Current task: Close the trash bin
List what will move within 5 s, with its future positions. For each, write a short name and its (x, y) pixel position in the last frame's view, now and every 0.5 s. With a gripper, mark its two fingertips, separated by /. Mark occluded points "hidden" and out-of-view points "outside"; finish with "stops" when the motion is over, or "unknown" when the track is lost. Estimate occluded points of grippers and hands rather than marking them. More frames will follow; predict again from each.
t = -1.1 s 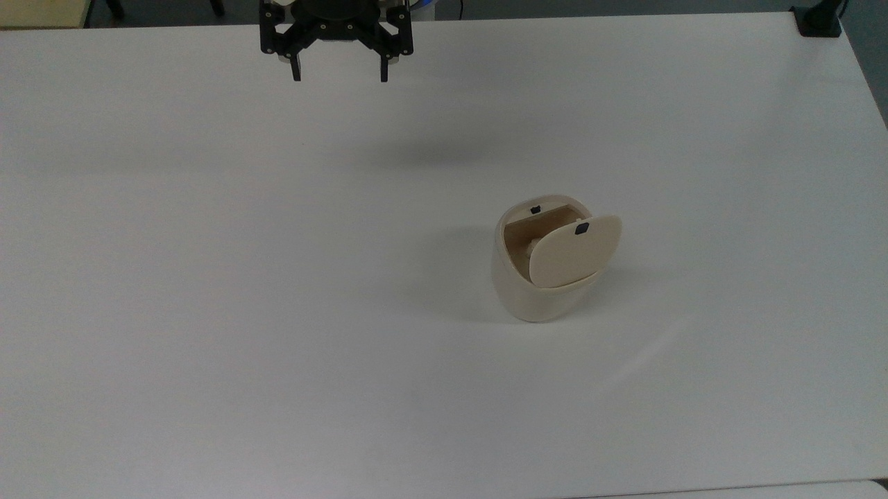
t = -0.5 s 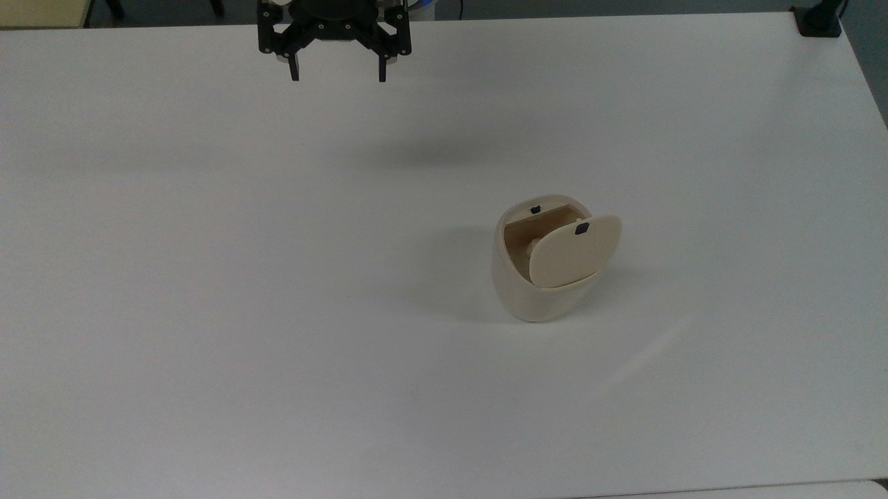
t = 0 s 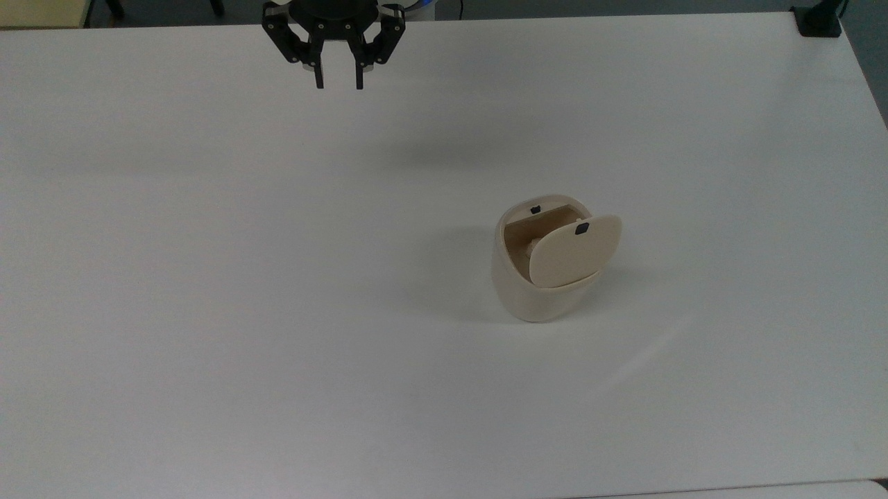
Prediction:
beige trash bin lid: (574, 251) (574, 251) (574, 251) (574, 251) (574, 251) (573, 249) (568, 245) (557, 240) stops
gripper: (322, 84)/(359, 85) (341, 86)/(341, 86) (371, 141)/(373, 141) (515, 216)/(516, 215) (583, 243)/(584, 242) (583, 254)/(583, 254) (563, 247)/(563, 247) (538, 231)/(538, 230) (531, 236)/(532, 236) (511, 217)/(512, 217) (380, 128)/(381, 128)

